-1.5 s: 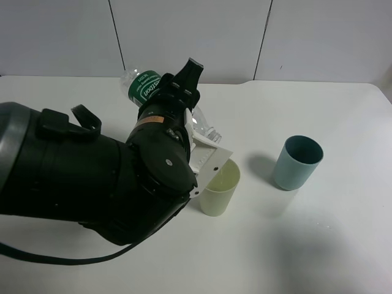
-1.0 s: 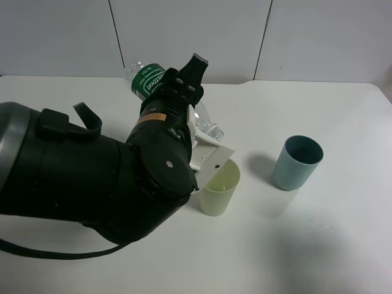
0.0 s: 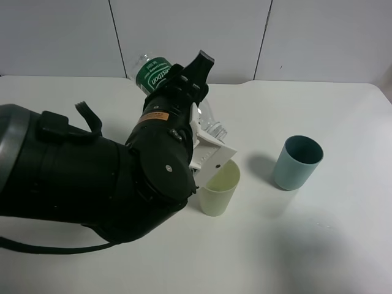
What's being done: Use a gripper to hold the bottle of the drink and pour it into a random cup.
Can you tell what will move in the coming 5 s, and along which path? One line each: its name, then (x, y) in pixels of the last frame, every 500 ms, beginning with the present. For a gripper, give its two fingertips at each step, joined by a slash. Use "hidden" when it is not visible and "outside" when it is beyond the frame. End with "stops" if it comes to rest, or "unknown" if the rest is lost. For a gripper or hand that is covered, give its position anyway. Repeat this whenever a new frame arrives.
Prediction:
clear plastic bottle with green label: (176, 96) (180, 93) (184, 90) (187, 87) (188, 86) (188, 86) (182, 87) (173, 88) hidden (224, 33) (173, 44)
black robot gripper: (164, 105)/(186, 81) (168, 102)/(190, 79) (171, 99)/(194, 76) (174, 96)/(198, 75) (175, 95)/(200, 74) (175, 95)/(200, 74) (171, 97)/(192, 73) (186, 103)/(193, 62) (227, 92)/(214, 44) (243, 66)/(213, 33) (200, 63)/(167, 44)

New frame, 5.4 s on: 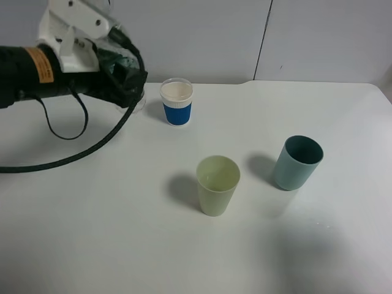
clear plastic bottle with green label: (119, 62) (84, 101) (81, 124) (89, 136) stops
black robot gripper: (146, 75)/(115, 64) (108, 105)/(80, 95) (102, 126)/(77, 116) (110, 141)/(85, 129) (113, 142)/(85, 128) (118, 140)/(79, 121) (116, 132)/(72, 113) (93, 107)/(48, 89) (51, 77)/(6, 59) outside outside

